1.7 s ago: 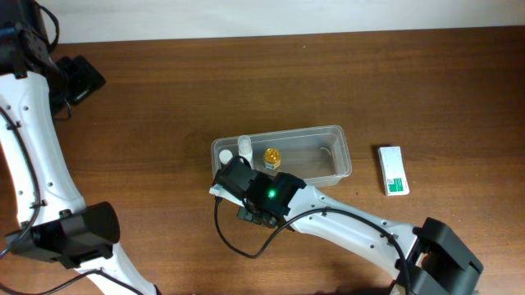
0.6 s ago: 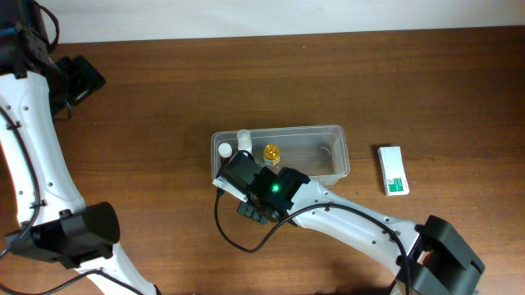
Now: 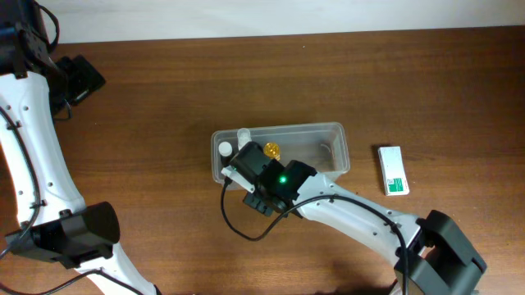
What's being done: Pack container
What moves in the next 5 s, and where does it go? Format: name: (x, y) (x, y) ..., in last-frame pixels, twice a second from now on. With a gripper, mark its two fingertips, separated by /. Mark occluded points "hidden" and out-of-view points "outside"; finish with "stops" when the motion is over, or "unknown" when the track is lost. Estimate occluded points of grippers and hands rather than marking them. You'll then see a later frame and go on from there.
robot's right gripper: (258, 187)/(258, 187) (259, 184)/(259, 184) (261, 192)/(261, 192) (336, 144)/(345, 142) (336, 149)/(336, 149) (337, 165)/(337, 165) (340, 130)/(344, 129) (386, 121)/(416, 123) (381, 147)/(421, 147) (374, 171)/(411, 169) (364, 172)/(399, 174)

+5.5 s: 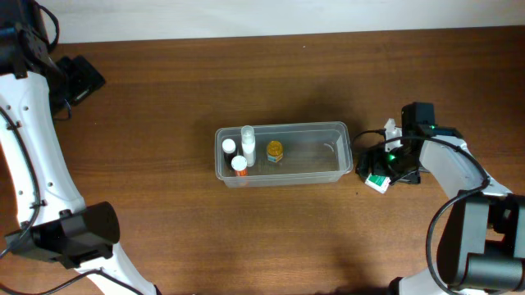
white and green medicine box: (385, 169) (385, 170) (385, 170) (385, 170) (387, 170) (388, 170) (388, 170) (388, 170) (389, 170) (390, 172) (406, 147)
robot's right gripper: (358, 171)/(392, 176) (365, 164)/(400, 171) (366, 163)/(399, 174) (375, 166)/(394, 172) (379, 169)/(394, 174) (382, 160)/(400, 165) (382, 162)/(403, 167) (377, 158)/(408, 166) (379, 167)/(398, 171) (381, 170)/(395, 173) (397, 144)/(410, 146)

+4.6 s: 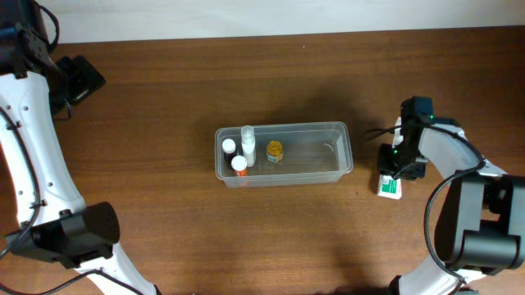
white and green medicine box: (390, 173) (409, 141) (362, 133) (321, 138) (303, 145) (305, 150) (308, 155) (309, 157) (310, 156) stops
robot's right gripper: (383, 172)/(395, 175) (399, 138)/(412, 140) (364, 133)/(374, 136) (303, 131)/(314, 137) (298, 136)/(304, 144) (307, 140)/(310, 148) (309, 147)/(312, 154) (310, 149)/(313, 157) (310, 150)/(312, 158) (310, 145)/(313, 161) (314, 142)/(315, 143)

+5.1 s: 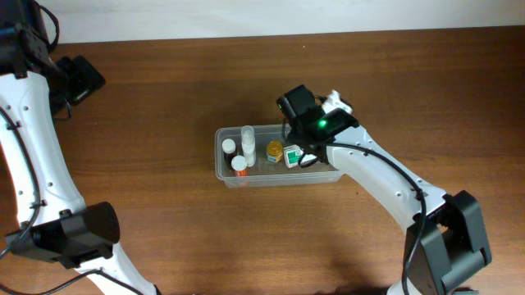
robot's right gripper: (314, 137)/(314, 137) (313, 133)/(313, 133) (306, 135)/(306, 135) (305, 146)/(305, 146) (309, 154)/(310, 154) (314, 161)/(314, 161) (309, 141)/(309, 141) (305, 140)/(305, 140) (305, 142)/(306, 142) stops

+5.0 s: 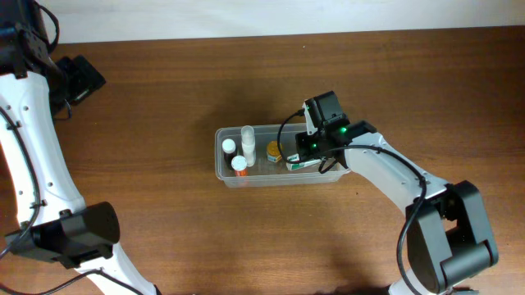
robot's right gripper: (306, 146)/(306, 146) (308, 151)/(308, 151) (310, 154)/(311, 154) (319, 161)/(319, 161) (318, 163)/(318, 163) (315, 162)/(315, 161) (312, 164)/(312, 164) (308, 155)/(308, 155) (304, 145)/(304, 145) (307, 148)/(307, 148) (306, 153)/(306, 153)

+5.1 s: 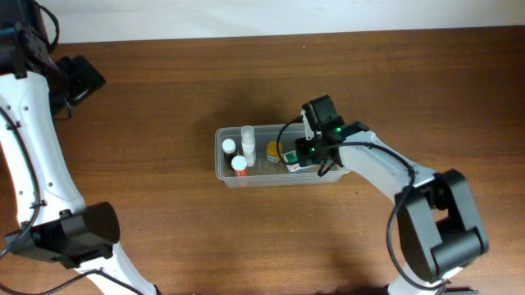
robot's right gripper: (307, 153)/(307, 153) (328, 131)/(328, 131) (410, 201)/(410, 200) (450, 277)/(450, 277) (419, 255)/(445, 241) (337, 197)/(370, 186) (330, 193)/(361, 180) (328, 196)/(364, 181) (331, 195)/(368, 180) (336, 192)/(374, 178) (383, 175)/(424, 179)

